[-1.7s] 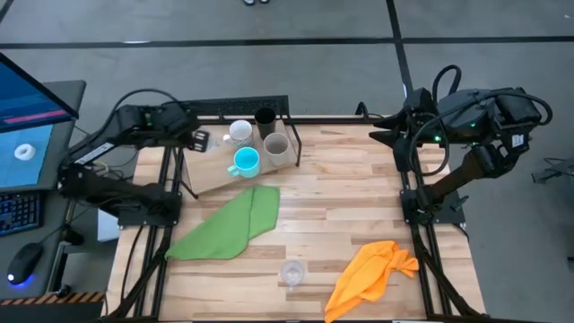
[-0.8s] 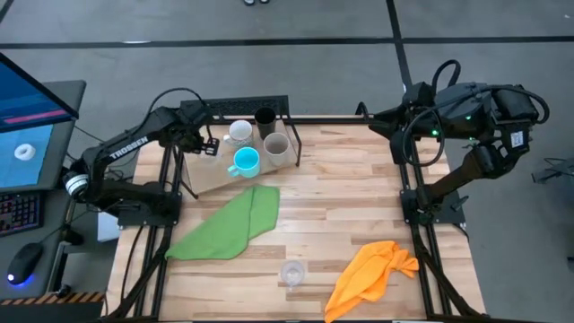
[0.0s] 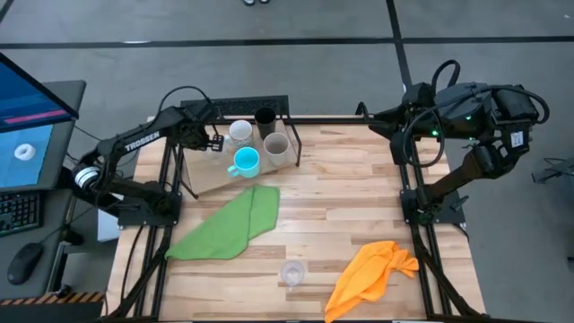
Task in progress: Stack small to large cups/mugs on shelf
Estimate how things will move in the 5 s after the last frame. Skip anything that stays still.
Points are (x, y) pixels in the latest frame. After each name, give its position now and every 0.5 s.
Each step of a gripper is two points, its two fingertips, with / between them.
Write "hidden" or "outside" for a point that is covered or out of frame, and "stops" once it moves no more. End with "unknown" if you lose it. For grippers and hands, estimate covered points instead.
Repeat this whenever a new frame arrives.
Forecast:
robot's left gripper: (203, 147)/(203, 147) (205, 144)/(205, 144) (205, 144)/(205, 144) (201, 143)/(209, 144) (206, 139)/(214, 138) (238, 138)/(241, 139) (261, 206)/(260, 213) (276, 244)/(277, 252) (283, 248)/(285, 257) (286, 256)/(288, 265) (282, 257)/(283, 260)

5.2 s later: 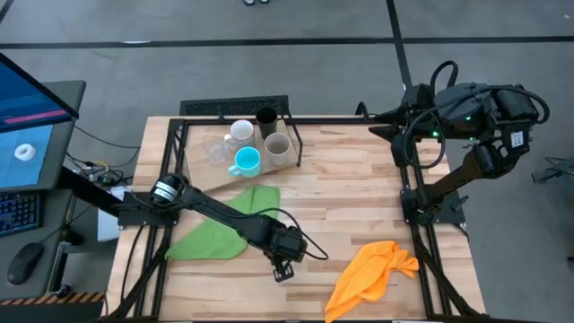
clear plastic mug: (291, 272) (280, 257) (270, 242) (257, 253) (260, 201) (251, 137) hidden hidden hidden hidden (214, 163)
robot's left gripper: (282, 256)/(282, 257) (291, 241)/(291, 241) (277, 214)/(277, 214) (267, 232)/(267, 232) (271, 199)/(271, 199) (227, 120)/(227, 120) (243, 125)/(243, 125) (230, 170)/(230, 170) (204, 174)/(204, 174) (206, 167)/(206, 167) (207, 167)/(207, 167)

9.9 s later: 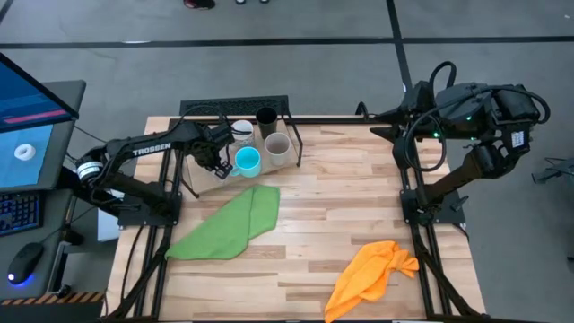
robot's left gripper: (212, 165)/(212, 165) (210, 164)/(214, 167) (212, 160)/(219, 165) (210, 161)/(217, 165) (212, 156)/(220, 159) (214, 115)/(221, 120) (207, 147)/(212, 153) (197, 154)/(200, 161) (204, 175)/(206, 181) (206, 206)/(200, 217) (212, 215)/(206, 225)
robot's right gripper: (371, 130)/(375, 118) (371, 130)/(375, 118) (371, 130)/(375, 118) (371, 130)/(375, 118) (371, 130)/(375, 118) (412, 109)/(415, 98) (403, 132)/(405, 122) (432, 139)/(429, 132) (407, 151)/(406, 145) (409, 160)/(407, 151) (399, 171)/(397, 161)

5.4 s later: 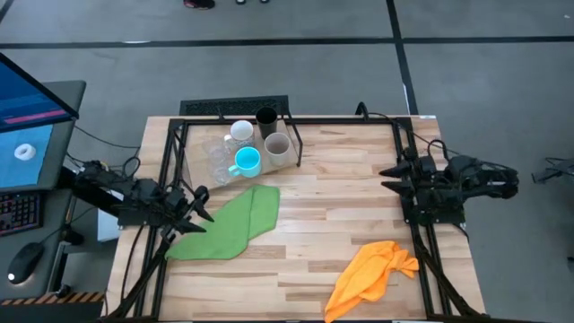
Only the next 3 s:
robot's right gripper: (382, 183)/(380, 173) (367, 193)/(364, 183) (362, 199)/(360, 190) stops

